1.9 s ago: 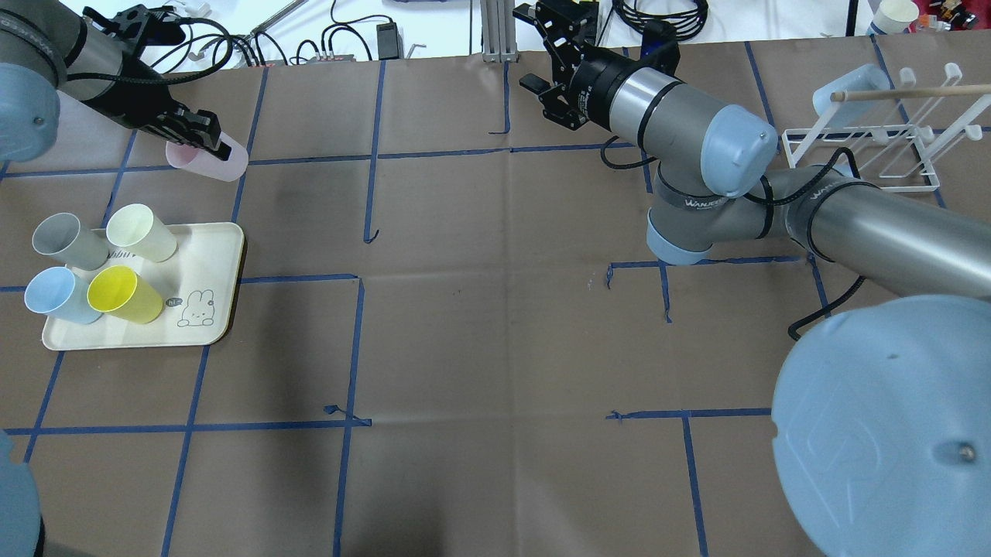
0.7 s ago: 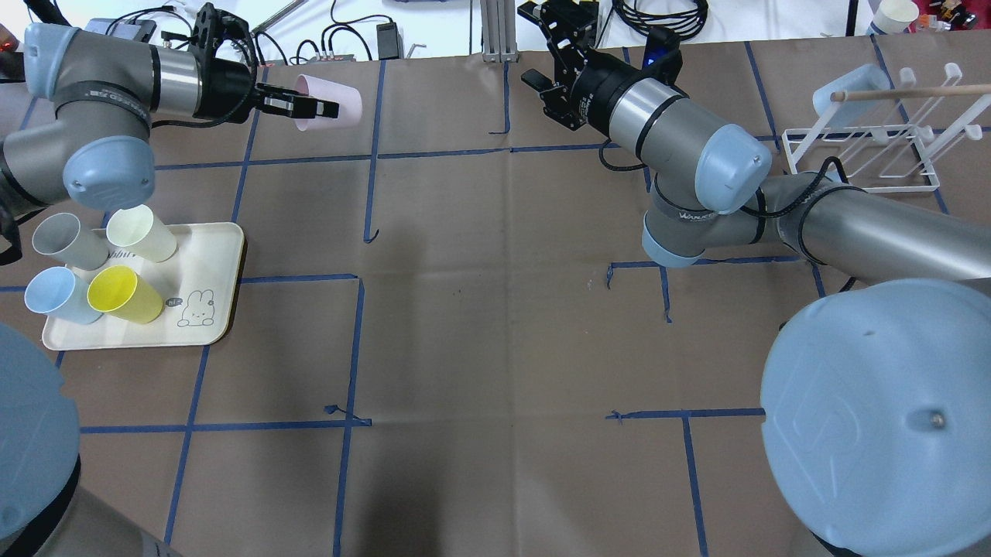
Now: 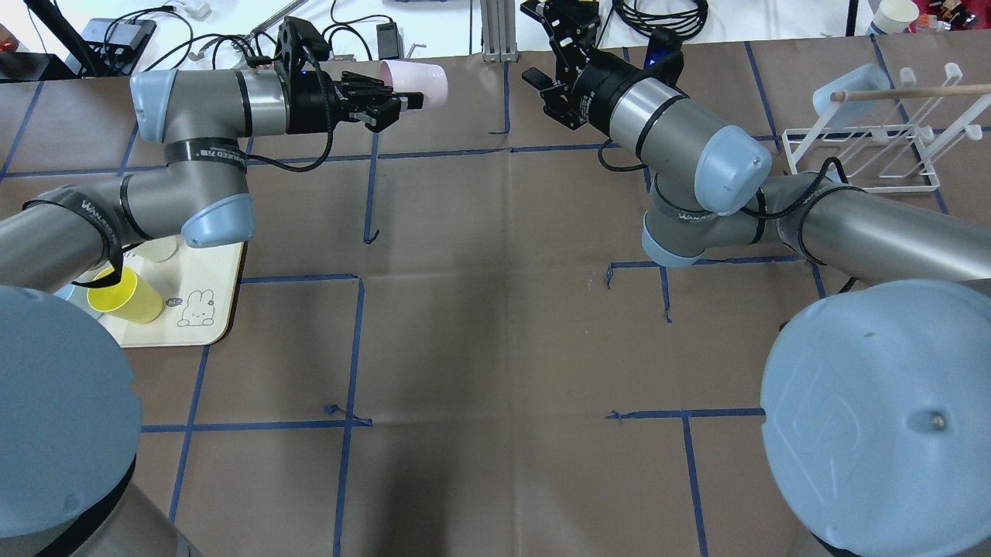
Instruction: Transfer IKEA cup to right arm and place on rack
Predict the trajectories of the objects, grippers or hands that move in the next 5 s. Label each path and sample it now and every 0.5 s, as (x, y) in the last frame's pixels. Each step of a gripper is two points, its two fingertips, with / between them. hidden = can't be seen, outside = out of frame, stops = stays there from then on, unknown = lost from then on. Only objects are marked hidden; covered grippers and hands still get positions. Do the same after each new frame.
pink cup: (415, 85) (433, 118) (439, 120) (444, 118) (449, 116) (461, 119) stops
robot's left gripper: (420, 99)/(421, 100) (440, 135)/(441, 136) (452, 140)/(453, 141) (456, 141)/(457, 142) (458, 135)/(459, 136) (471, 138)/(472, 139) stops
robot's right gripper: (528, 6)/(527, 69) (530, 8)/(529, 71) (544, 9)/(542, 73) (539, 40)/(538, 103) (512, 58)/(515, 121) (494, 68)/(499, 131) (499, 69)/(504, 131) (528, 57)/(529, 120) (517, 76)/(520, 138) (490, 89)/(496, 151) (475, 79)/(480, 143)

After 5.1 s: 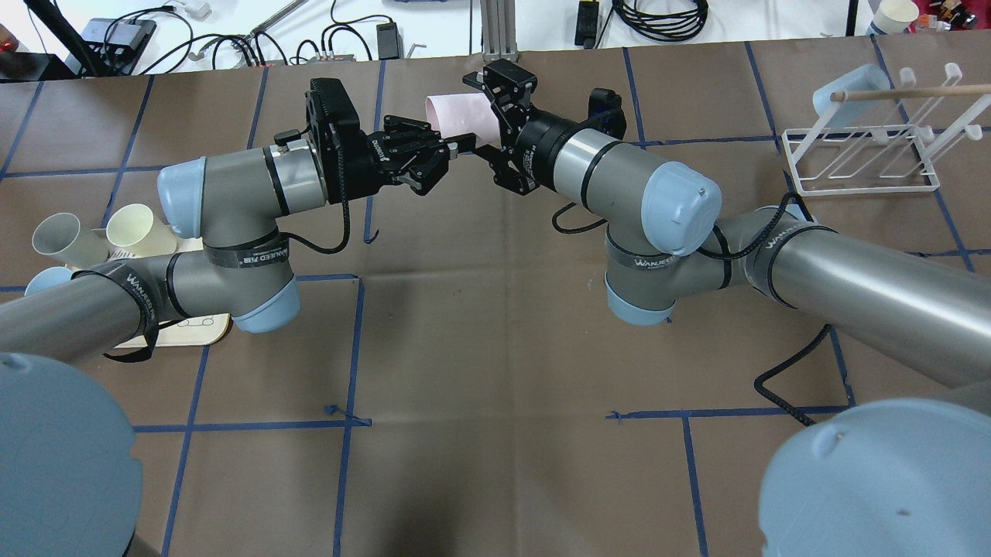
pink cup: (465, 121) (465, 121) (465, 121) (465, 121) (464, 121) (463, 121) (473, 113) (489, 101) (506, 88) (600, 58) (717, 34)
robot's left gripper: (474, 139)/(475, 140) (474, 139)/(475, 140) (474, 139)/(475, 140) (474, 138)/(475, 140) (474, 138)/(475, 139) (474, 138)/(475, 139) (470, 129)/(476, 136) (436, 109)/(464, 137) (382, 97)/(411, 117) (332, 92)/(365, 102) (290, 104)/(333, 100)
robot's right gripper: (470, 79)/(476, 143) (467, 80)/(473, 144) (467, 83)/(473, 147) (467, 85)/(473, 149) (460, 88)/(467, 151) (456, 93)/(462, 143) (456, 90)/(461, 138) (458, 88)/(463, 134) (502, 56)/(512, 100) (591, 30)/(614, 55) (695, 16)/(728, 20)

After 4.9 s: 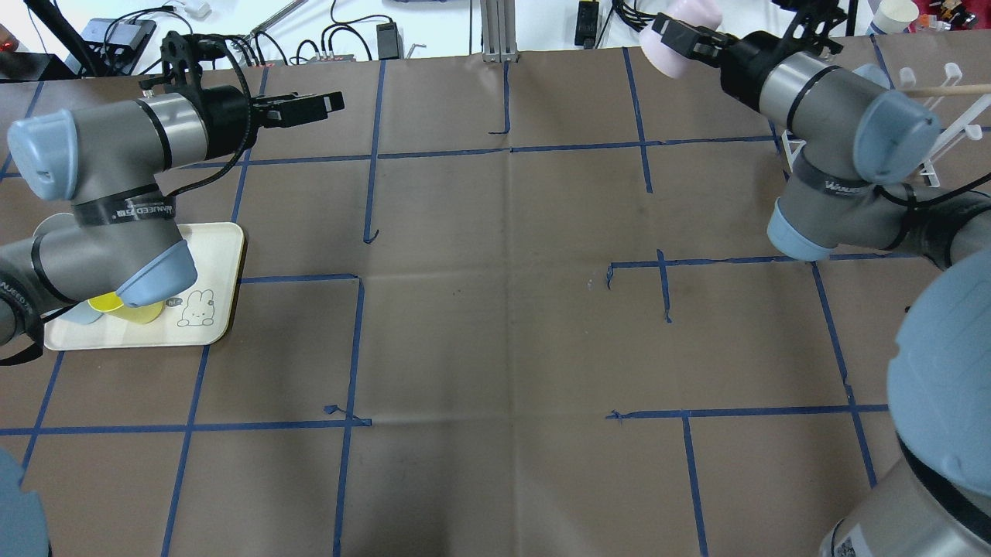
pink cup: (680, 37) (810, 28) (903, 29) (965, 34) (976, 43) (969, 51) (962, 53) (948, 70) (931, 93) stops
robot's left gripper: (300, 100)/(340, 100) (290, 108)/(340, 100) (285, 121)/(342, 110) (251, 163)/(316, 150) (217, 203)/(291, 186) (204, 205)/(282, 193) (221, 200)/(298, 193) (230, 191)/(305, 183) stops
robot's right gripper: (663, 20)/(693, 29) (787, 10)/(821, 3) (893, 21)/(928, 8) (962, 25)/outside (965, 38)/outside (957, 45)/(989, 30) (946, 54)/(978, 40) (942, 58)/(974, 45) (941, 62)/(980, 45) (943, 62)/(986, 43) (966, 34)/outside

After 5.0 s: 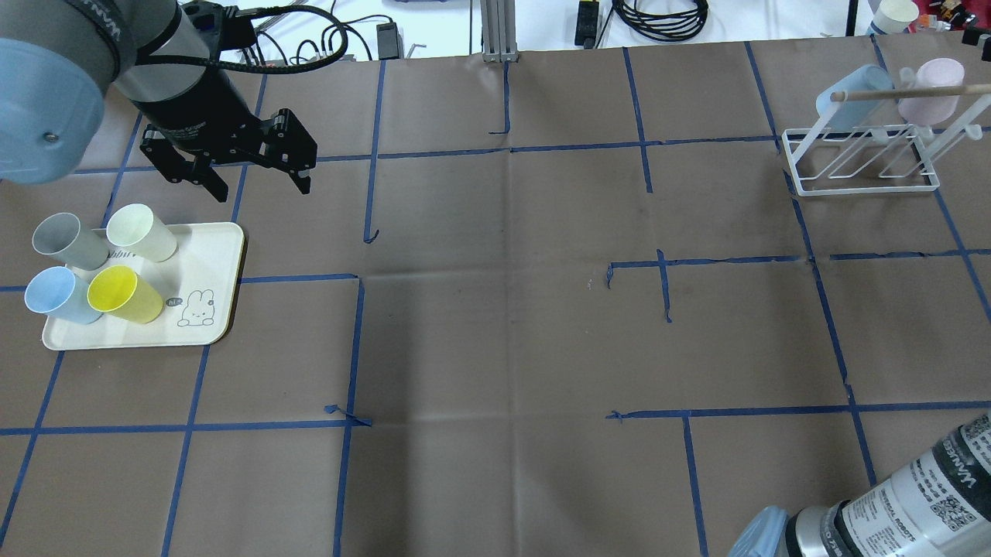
robot's right gripper: (966, 34)/outside (979, 15)/outside (942, 30)/outside (830, 61)/(887, 57) (744, 98)/(813, 98) (637, 131)/(717, 136) (637, 172)/(719, 167) (642, 194)/(725, 189) (655, 191)/(741, 187) (673, 190)/(758, 189) (668, 188)/(756, 187)

